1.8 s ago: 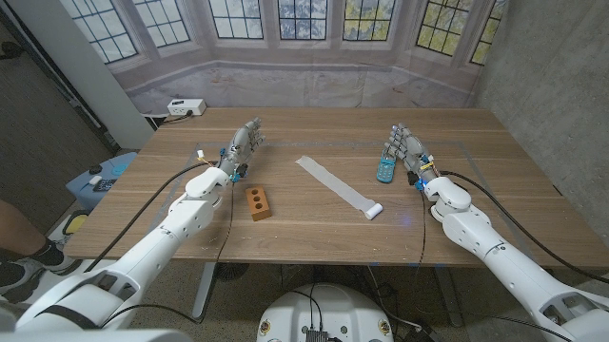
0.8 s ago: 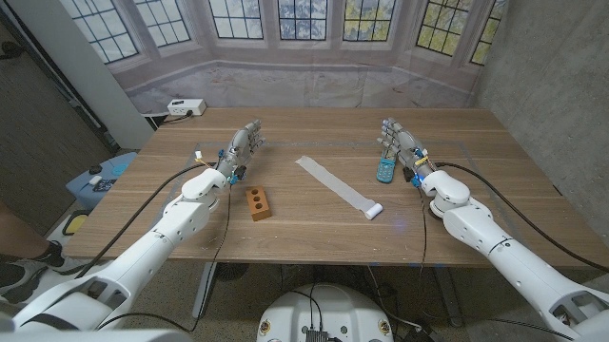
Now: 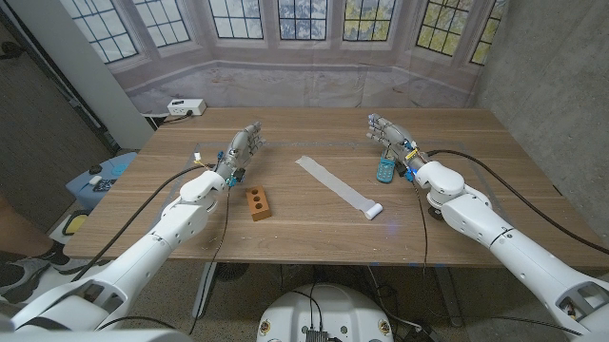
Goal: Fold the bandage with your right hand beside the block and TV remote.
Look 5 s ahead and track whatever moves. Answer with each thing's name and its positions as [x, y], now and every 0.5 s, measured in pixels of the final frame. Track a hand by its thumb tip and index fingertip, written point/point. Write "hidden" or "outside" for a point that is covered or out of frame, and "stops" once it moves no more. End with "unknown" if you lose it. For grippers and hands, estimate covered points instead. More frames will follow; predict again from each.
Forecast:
left robot hand: [265, 142]/[258, 123] [263, 143]/[258, 124] [263, 143]/[258, 125] [264, 145]/[258, 127] [263, 146]/[258, 128] [261, 146]/[257, 129] [259, 146]/[256, 129] [256, 146]/[252, 128] stops
right robot hand: [367, 136]/[370, 117] [361, 133]/[361, 115] [355, 132]/[353, 114] [350, 131]/[346, 115] [344, 131]/[339, 117] [338, 132]/[332, 120] [332, 132]/[326, 123] [325, 133]/[321, 124] [320, 134]/[316, 125] [314, 135]/[311, 126] [309, 138]/[305, 129]

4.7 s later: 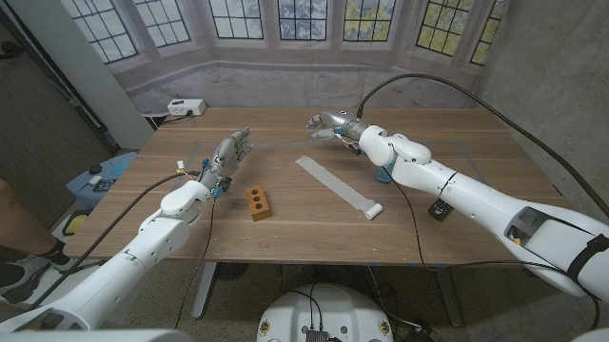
right robot hand: [312, 136]/[308, 126] [307, 140]/[304, 131] [305, 142]/[300, 134] [301, 144]/[297, 138] [301, 147]/[297, 141] [302, 150]/[298, 145] [304, 153]/[299, 149] [304, 155]/[300, 152] [305, 156]/[301, 154] stops

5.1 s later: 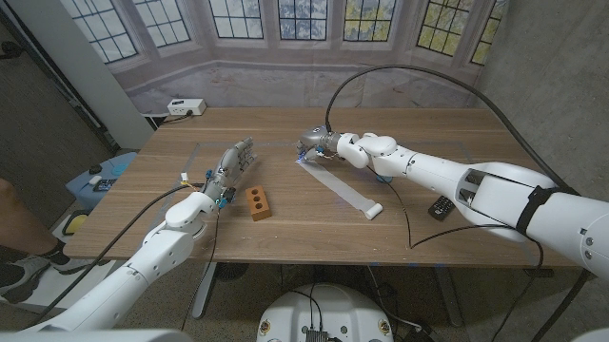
robot's right hand: [299, 158] [300, 159] [301, 160] [305, 160] [306, 161] [307, 160] [307, 157] [307, 153] [308, 150] stops

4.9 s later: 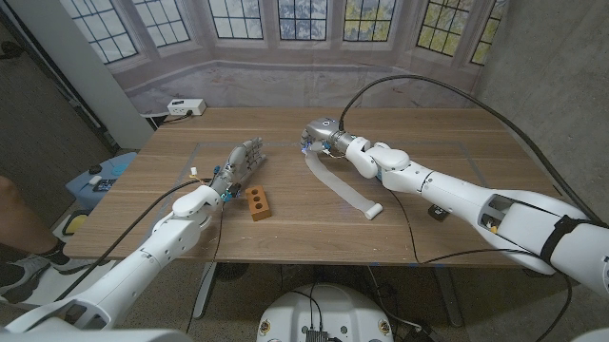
right robot hand: [309, 147]/[304, 150] [306, 145]/[302, 148] [307, 143]/[303, 146] [309, 143]/[304, 145] [313, 145]/[309, 146] [317, 148]/[313, 147] [321, 150]/[317, 149] [324, 151]/[320, 150] [327, 154]/[323, 152] [329, 157]/[325, 155] [332, 159]/[327, 157]

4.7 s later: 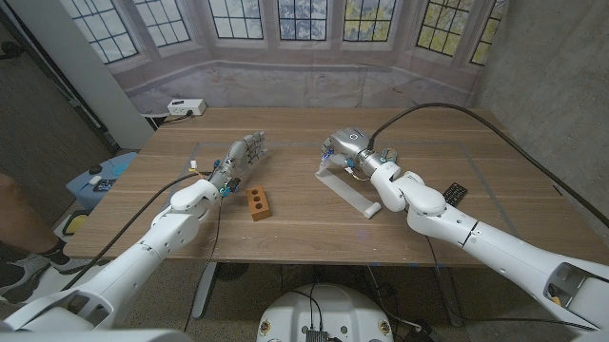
white gauze bandage: [343, 186] [344, 187] [345, 188] [347, 189] [349, 190] [350, 191] [351, 192] stops
right robot hand: [330, 158]/[325, 156] [334, 159]/[329, 158] [337, 162]/[333, 160] [341, 166]/[337, 163] [344, 168]/[339, 167] [346, 172]/[341, 170] [348, 175]/[343, 172] [349, 177]/[345, 173] [351, 177]/[345, 173] [353, 180]/[347, 174] [354, 182]/[348, 178]

